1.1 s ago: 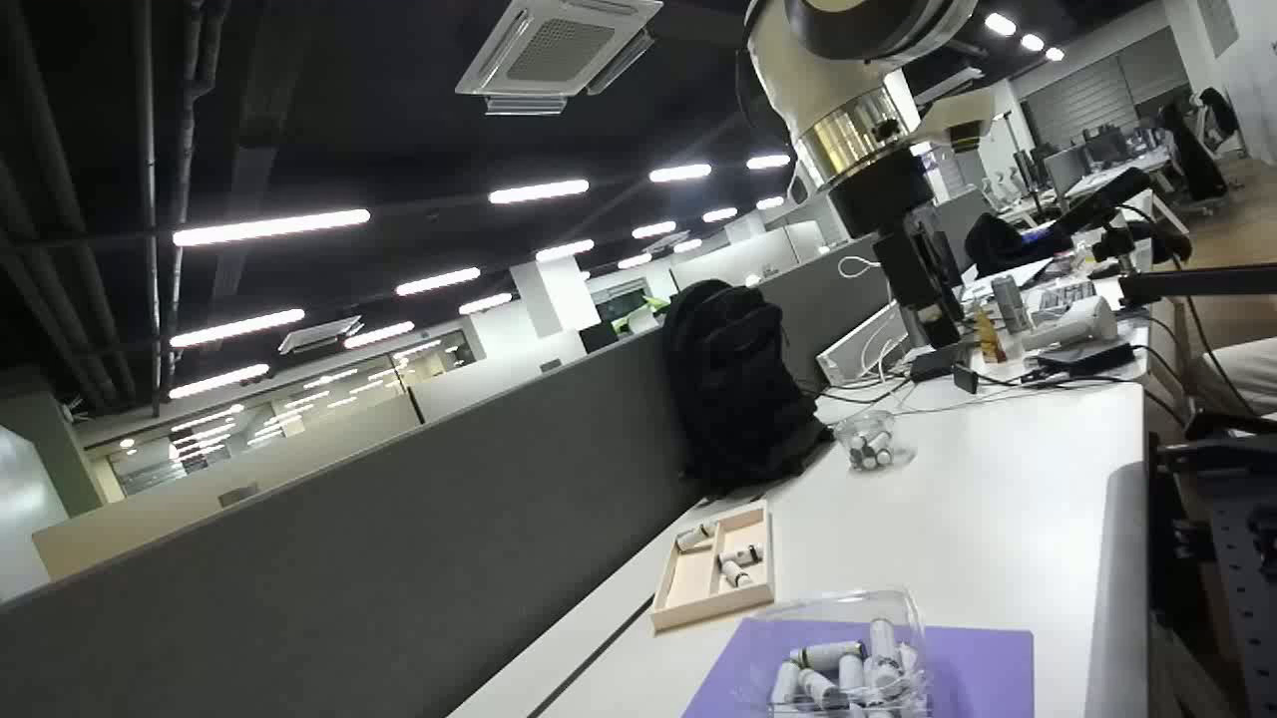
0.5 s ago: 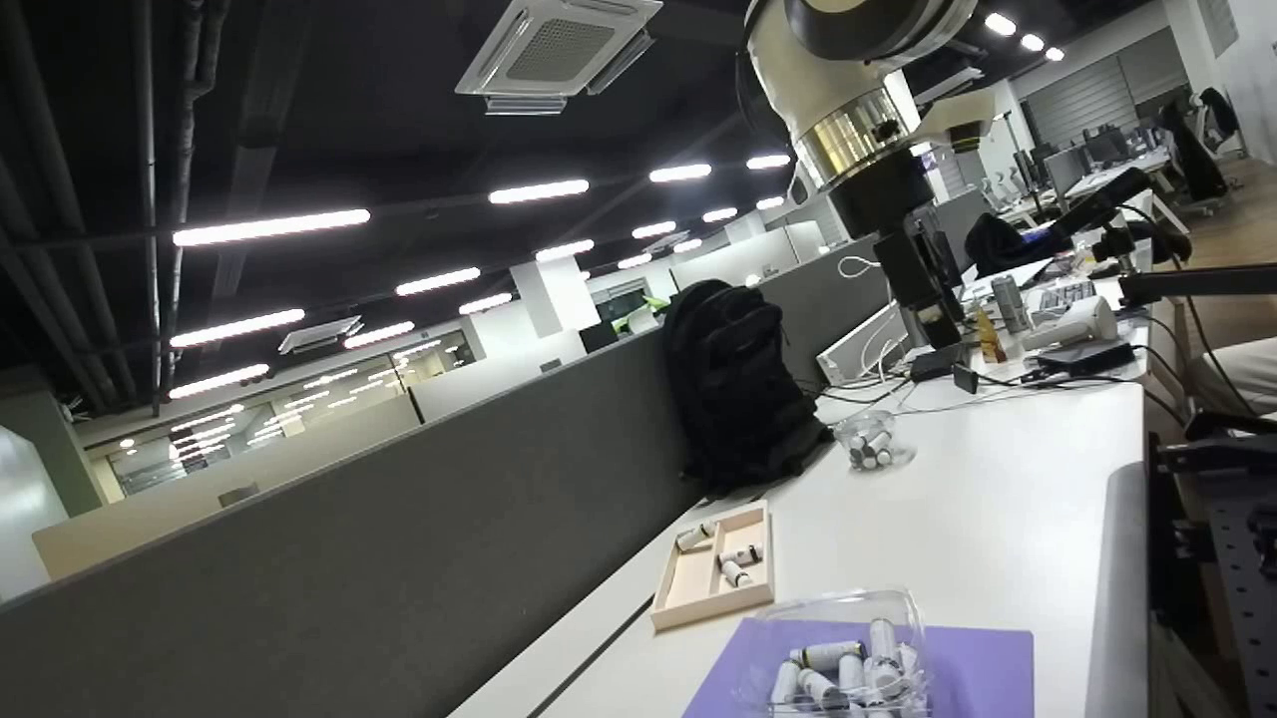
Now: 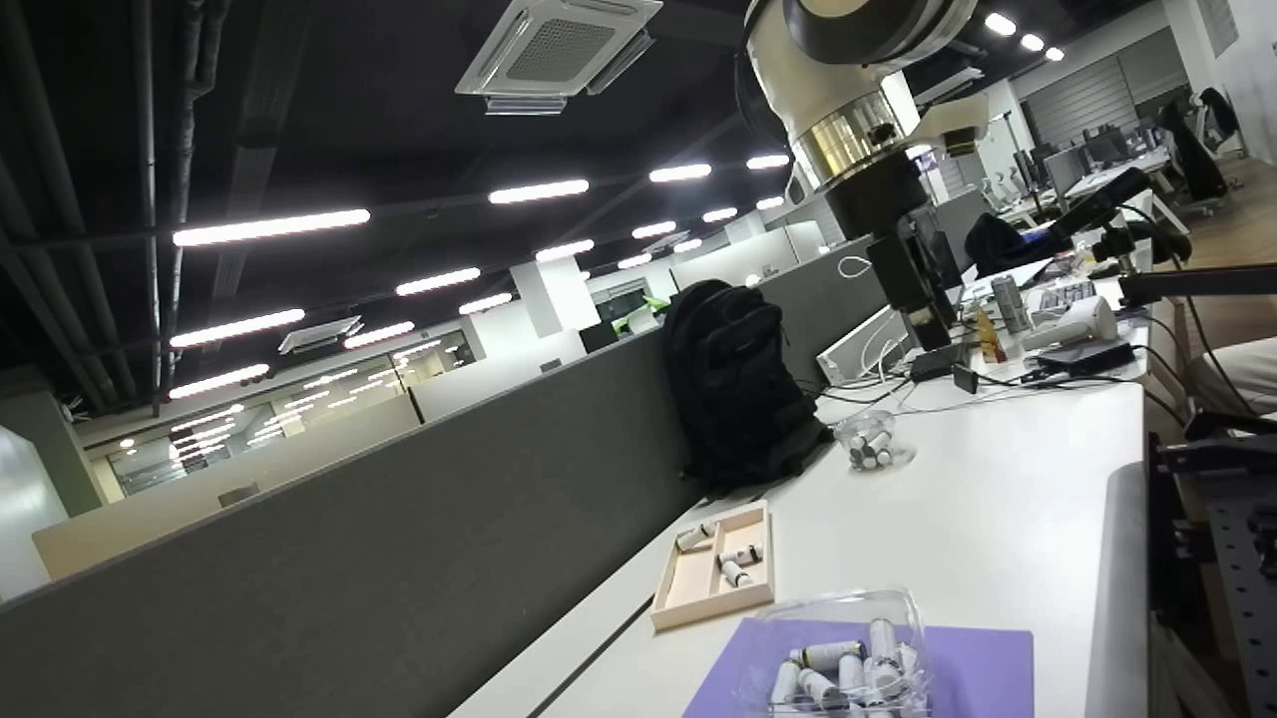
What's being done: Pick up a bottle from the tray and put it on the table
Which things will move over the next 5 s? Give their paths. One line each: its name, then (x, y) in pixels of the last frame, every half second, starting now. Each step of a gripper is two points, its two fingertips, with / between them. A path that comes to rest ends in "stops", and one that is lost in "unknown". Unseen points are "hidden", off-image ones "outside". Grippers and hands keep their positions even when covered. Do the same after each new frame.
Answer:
gripper: (942, 323)/(937, 344) (854, 347)/(827, 373) (802, 385)/(770, 412) (763, 419)/(728, 444) (752, 443)/(720, 470) (737, 456)/(707, 484) (738, 513)/(713, 545) (733, 534)/(711, 567) (740, 548)/(719, 580) (744, 566)/(730, 588) (739, 576)/(733, 585)

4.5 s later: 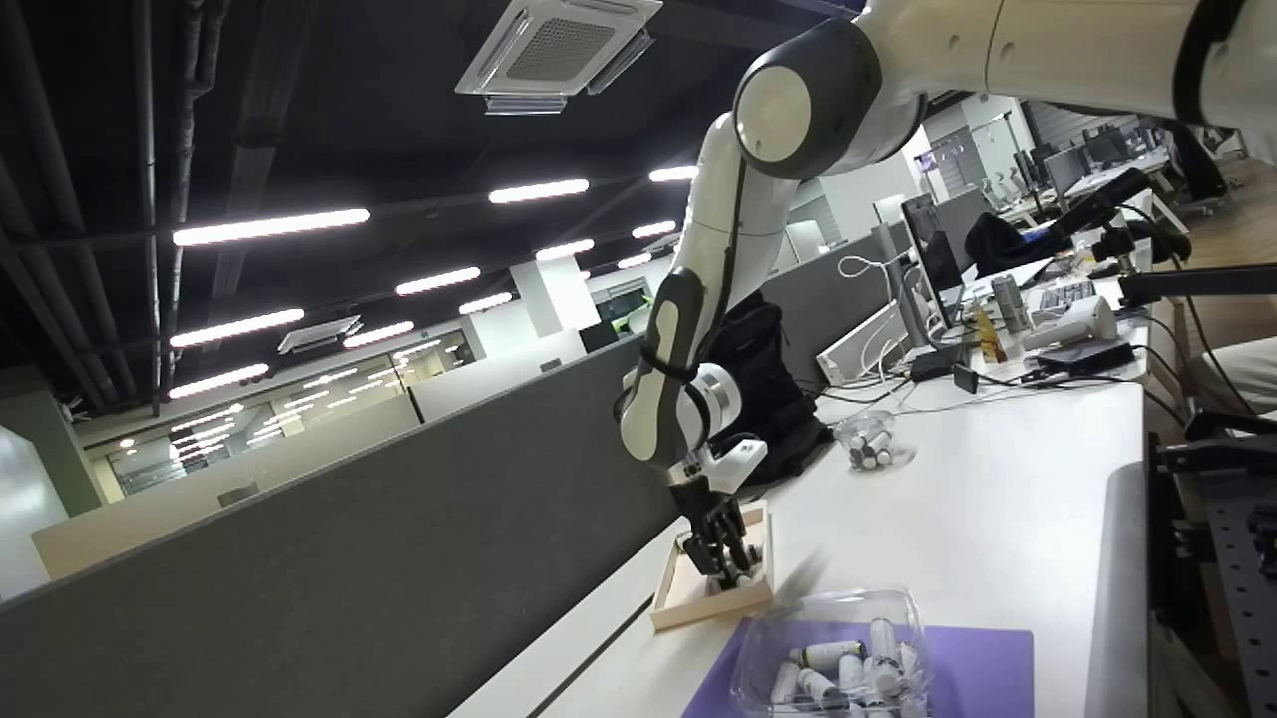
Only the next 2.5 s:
small white bottle: (732, 576) (725, 570) (718, 564) (733, 585) (747, 605) (760, 624)
gripper: (744, 567)/(730, 588) (738, 576)/(732, 585) (726, 565)/(722, 575) (735, 578)/(734, 588) (761, 602)/(762, 612) (762, 593)/(769, 619)

